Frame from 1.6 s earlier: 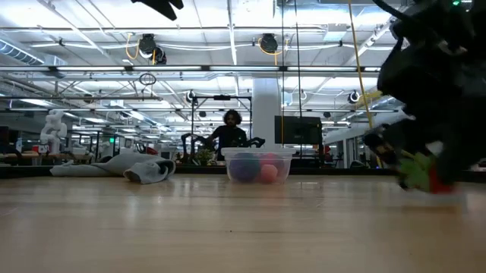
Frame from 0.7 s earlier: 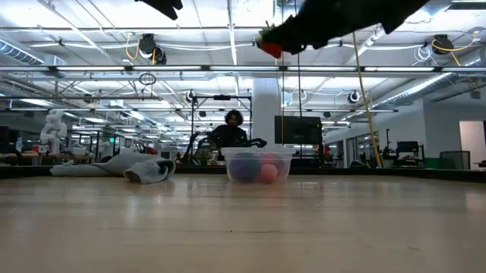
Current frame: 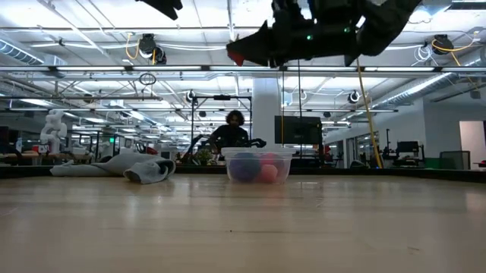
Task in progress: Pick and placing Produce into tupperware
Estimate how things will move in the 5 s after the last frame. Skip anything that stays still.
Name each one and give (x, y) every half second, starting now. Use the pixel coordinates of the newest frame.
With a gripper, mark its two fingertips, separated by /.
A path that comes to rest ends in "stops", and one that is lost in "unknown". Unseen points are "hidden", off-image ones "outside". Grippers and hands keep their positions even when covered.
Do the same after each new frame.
red strawberry with green leaves: (237, 54) (239, 89) (243, 120) (248, 128) (249, 130) (248, 130) (243, 132) (245, 139) (247, 147) (249, 153) (249, 155)
robot's right gripper: (231, 47)/(233, 51) (225, 86)/(229, 89) (239, 111)/(242, 114) (243, 121)/(247, 124) (245, 125)/(249, 128) (243, 120)/(247, 123) (239, 130)/(242, 133) (247, 145)/(250, 147) (248, 147)/(251, 149) (241, 134)/(245, 137) (248, 54)/(248, 60)

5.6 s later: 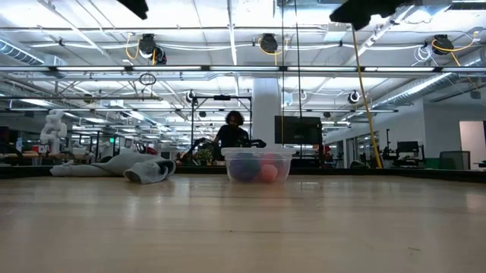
robot's left gripper: (149, 21)/(150, 15) (107, 50)/(103, 35) (129, 84)/(120, 63) (156, 83)/(151, 66) (125, 64)/(110, 43) (122, 70)/(105, 50) (112, 77)/(97, 61) (113, 84)/(98, 69) stops
robot's right gripper: (332, 9)/(329, 13) (376, 2)/(373, 6) (369, 40)/(366, 44) (360, 49)/(360, 52) (375, 44)/(373, 47) (376, 46)/(374, 49) (377, 40)/(376, 43) (371, 66)/(370, 68) stops

